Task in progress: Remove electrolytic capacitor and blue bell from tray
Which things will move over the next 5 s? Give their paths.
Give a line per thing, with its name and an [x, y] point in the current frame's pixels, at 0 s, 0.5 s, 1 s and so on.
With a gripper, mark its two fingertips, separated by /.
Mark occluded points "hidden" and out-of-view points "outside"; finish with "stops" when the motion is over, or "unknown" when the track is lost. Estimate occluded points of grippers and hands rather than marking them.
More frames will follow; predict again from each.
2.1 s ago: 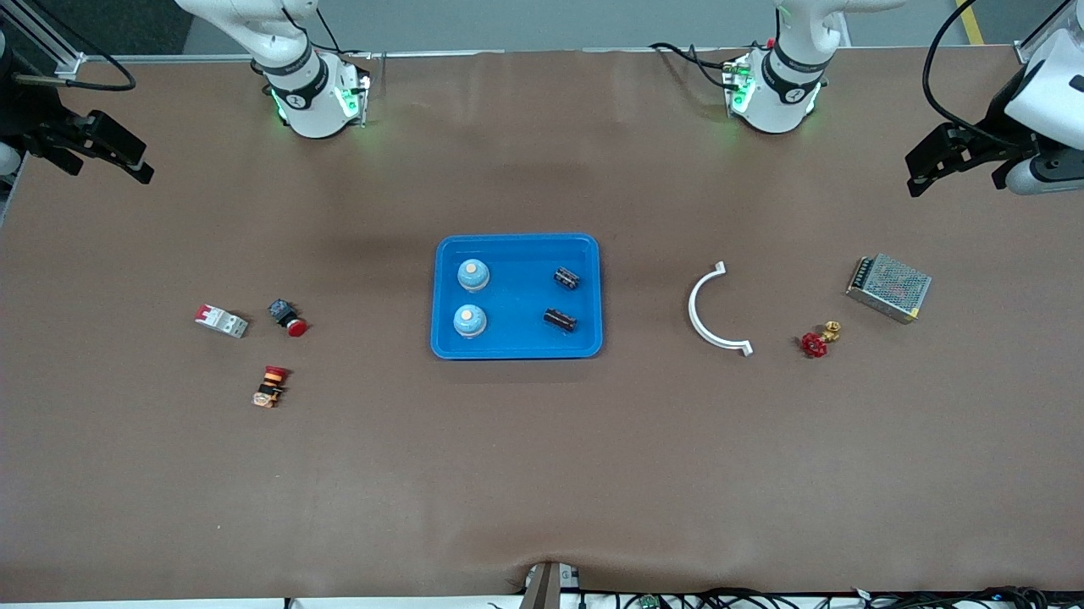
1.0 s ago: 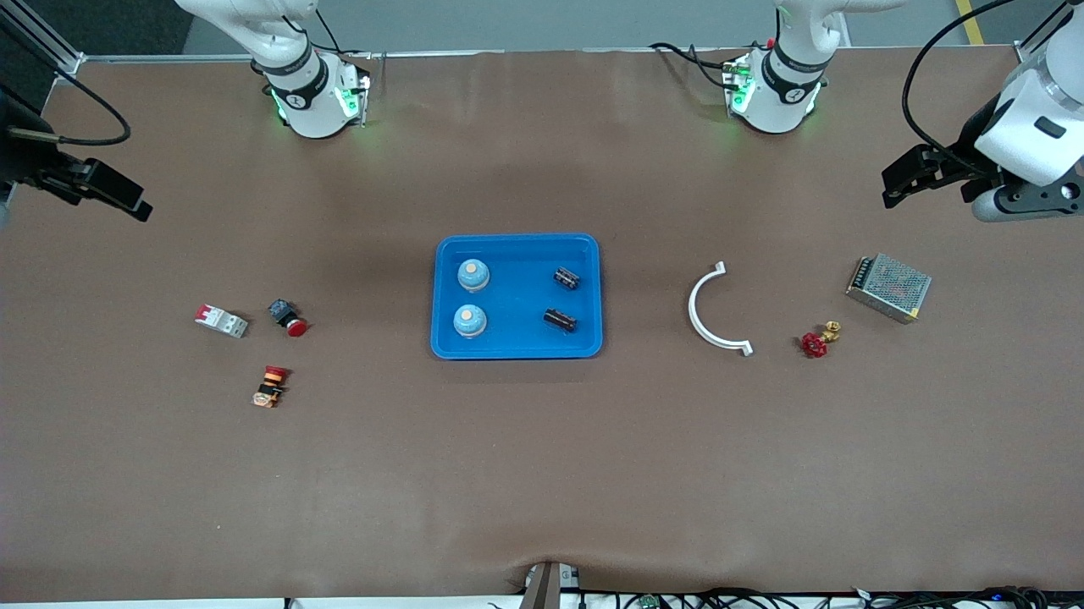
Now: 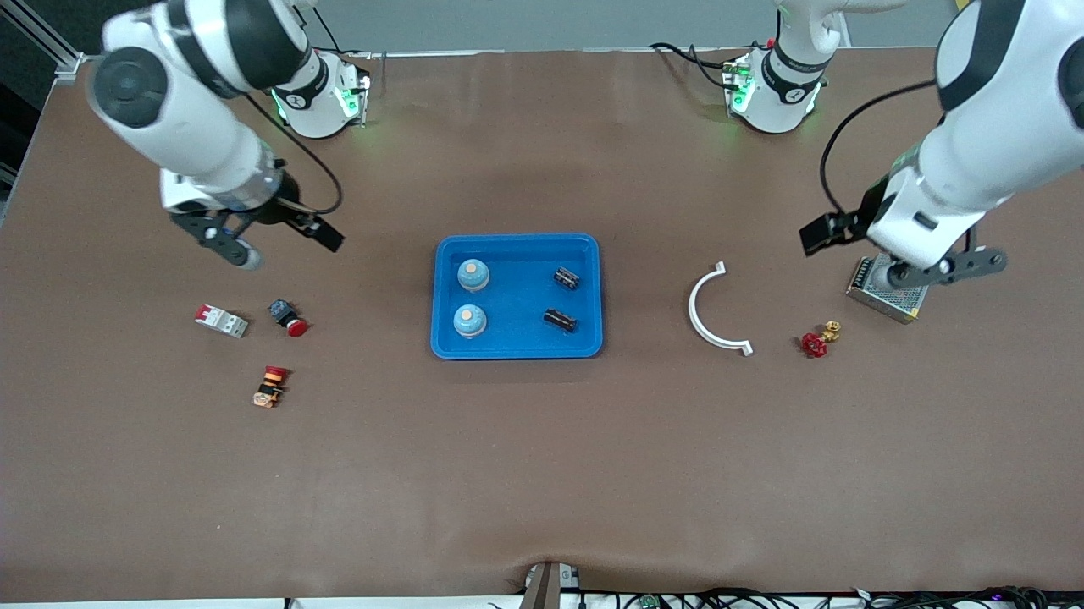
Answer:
robot's left gripper: [807, 252]/[869, 242] [710, 294]/[765, 280] [638, 301]/[681, 278] [595, 306]/[629, 274] [564, 318]/[590, 283] [551, 333]/[573, 300] [547, 331]/[566, 303] [554, 324]/[561, 313] [566, 345]/[574, 334] [637, 366]/[648, 354] [725, 359]/[737, 349]
robot's right gripper: [295, 217]/[338, 246] [372, 221]/[408, 248] [416, 236]/[449, 263] [439, 255]/[471, 280] [446, 261]/[478, 286] [454, 260]/[486, 285] [463, 268]/[484, 284] [462, 262]/[483, 280] [392, 255]/[423, 263] [328, 277]/[361, 270] [252, 305]/[282, 288]

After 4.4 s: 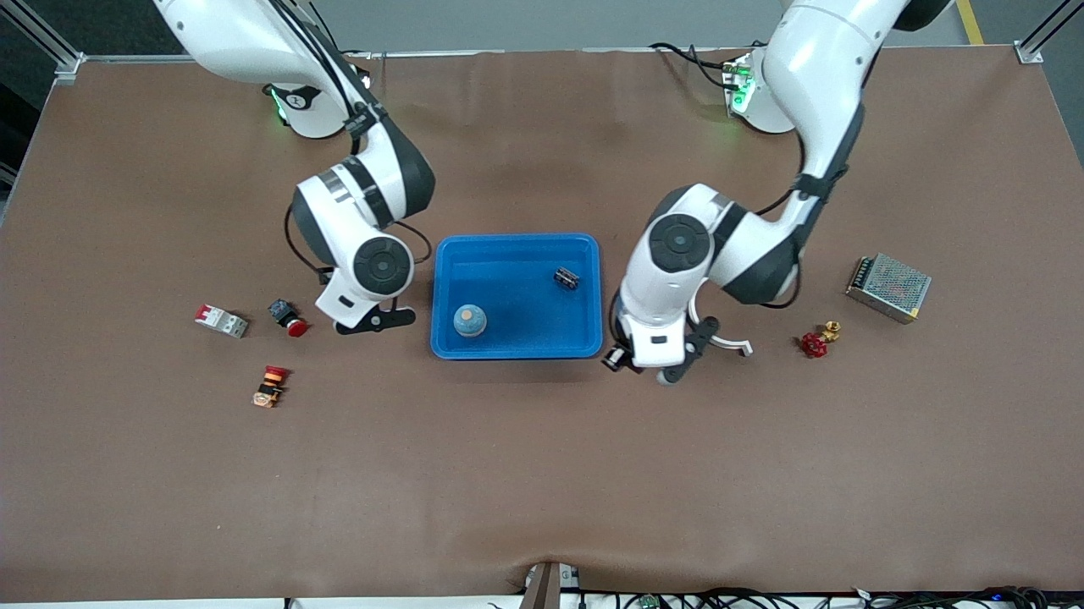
robot's left gripper: [618, 364]/[627, 353] [707, 363]/[719, 352] [772, 339]/[784, 330] [767, 329]/[779, 321] [755, 318]/[767, 310] [745, 315]/[757, 307] [736, 318]/[755, 305] [723, 336]/[758, 308] [676, 335]/[710, 304] [605, 311]/[637, 280] [574, 297]/[602, 266]
robot's right gripper: [344, 273]/[376, 269] [260, 302]/[291, 286] [248, 289]/[276, 272] [217, 276]/[243, 258] [207, 271]/[234, 256] [223, 279]/[249, 264] [229, 281]/[254, 266] [204, 280]/[244, 258] [265, 238]/[310, 239] [310, 235]/[356, 240] [393, 241]/[429, 258]

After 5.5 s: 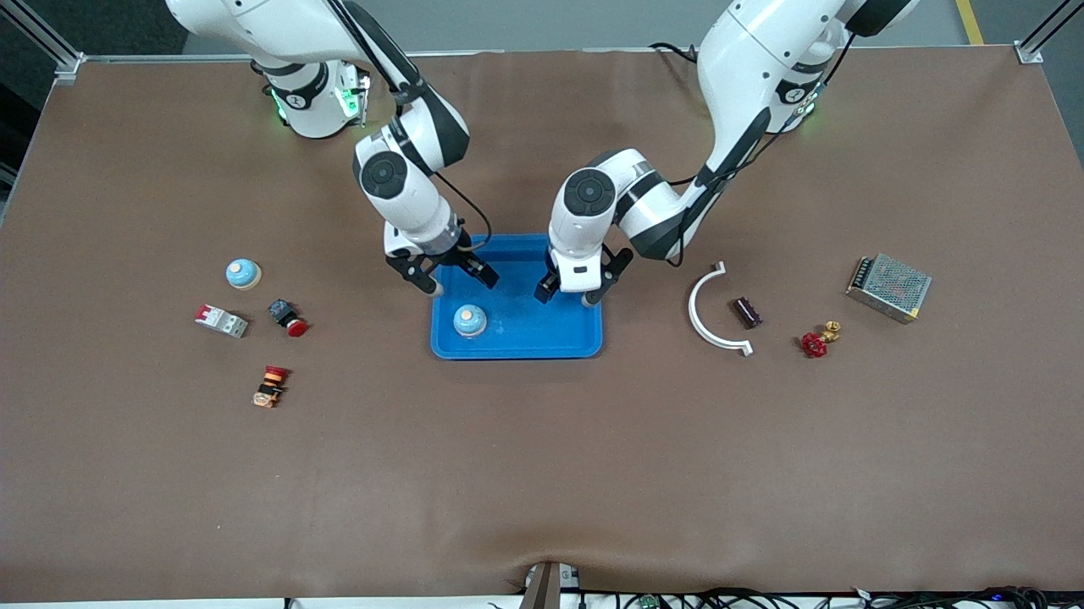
blue bell: [469, 320] [469, 320] [469, 320] [469, 320] [469, 320] [452, 312] [397, 307] [329, 325] [260, 346] [209, 362] [219, 362]
robot's left gripper: [547, 297]/[572, 265] [547, 296]/[572, 265] [556, 288]/[565, 276] [578, 313]/[588, 301] [646, 347]/[658, 335] [734, 358]/[749, 347] [805, 334]/[823, 325] [818, 302]/[836, 295] [801, 276]/[818, 269] [795, 273]/[809, 266] [787, 275]/[801, 268]
robot's right gripper: [461, 263]/[492, 284] [458, 288]/[491, 313] [450, 304]/[483, 330] [450, 304]/[482, 331] [457, 312]/[478, 329] [438, 296]/[462, 314] [377, 301]/[406, 314] [306, 322]/[340, 325] [189, 361]/[223, 353] [192, 369]/[222, 360] [200, 367]/[230, 358]

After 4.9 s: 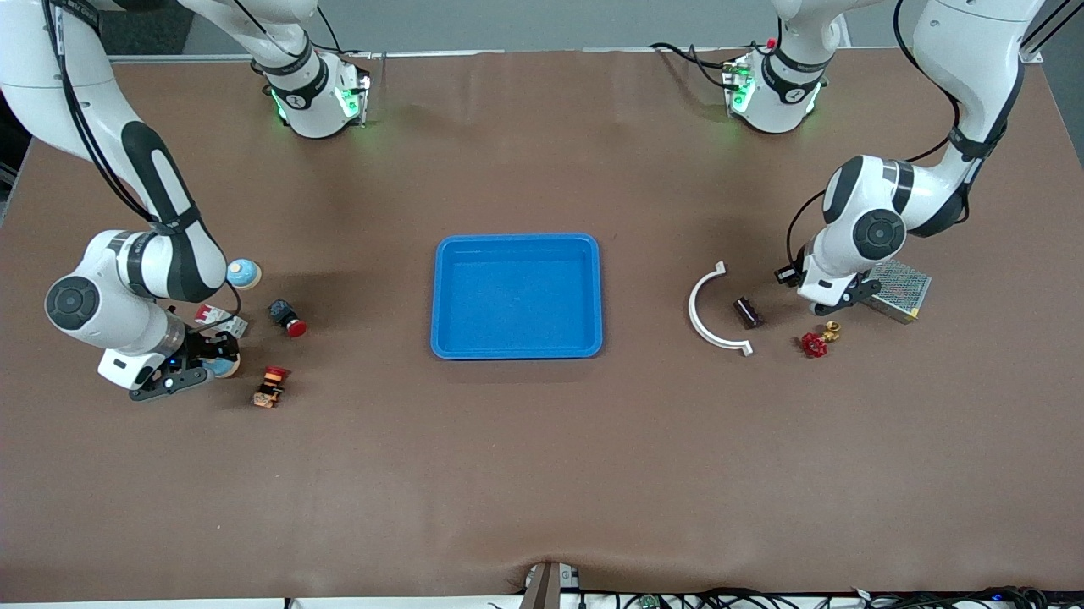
robot's left gripper: [788, 274]/[802, 268] [786, 276]/[800, 269] [784, 296]/[814, 282] [800, 323]/[842, 304] [846, 336]/[898, 315] [898, 288]/[962, 267] [896, 255]/[964, 241] [889, 214]/[959, 205] [894, 204]/[965, 196] stops
robot's right gripper: [202, 366]/[232, 357] [193, 373]/[223, 364] [193, 380]/[223, 370] [196, 381]/[226, 372] [179, 381]/[225, 367] [159, 382]/[207, 367] [129, 392]/[184, 380] [112, 351]/[166, 349] [97, 346]/[155, 344] [110, 316]/[168, 321] [113, 299]/[173, 306]

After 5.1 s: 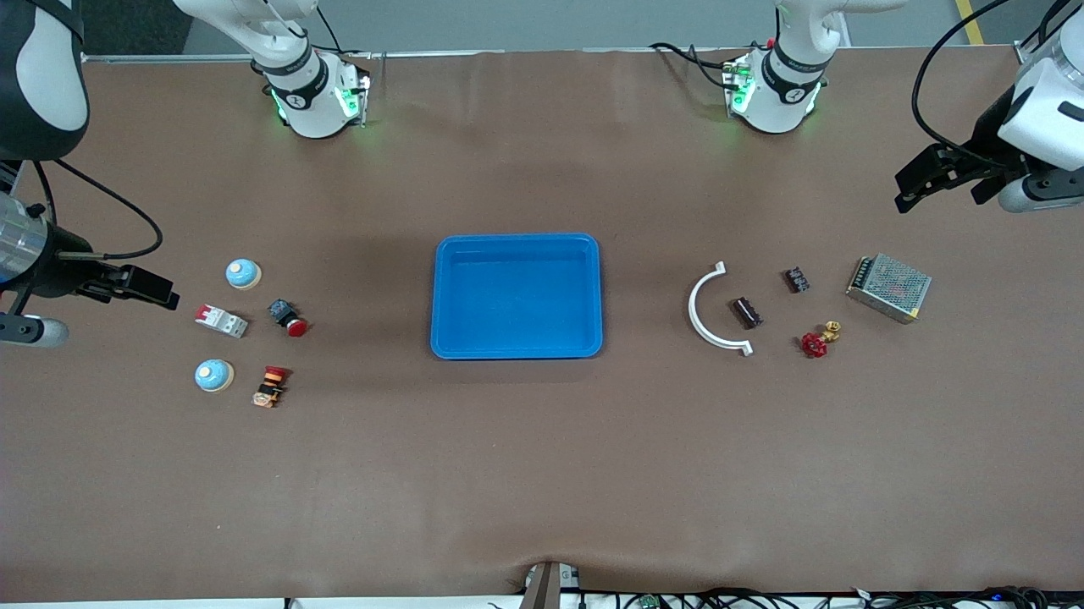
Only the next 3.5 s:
robot's right gripper: [114, 297]/[174, 303] [115, 293]/[176, 299] [103, 270]/[166, 275] [108, 253]/[172, 257] [98, 236]/[163, 242] [106, 223]/[171, 229] stops

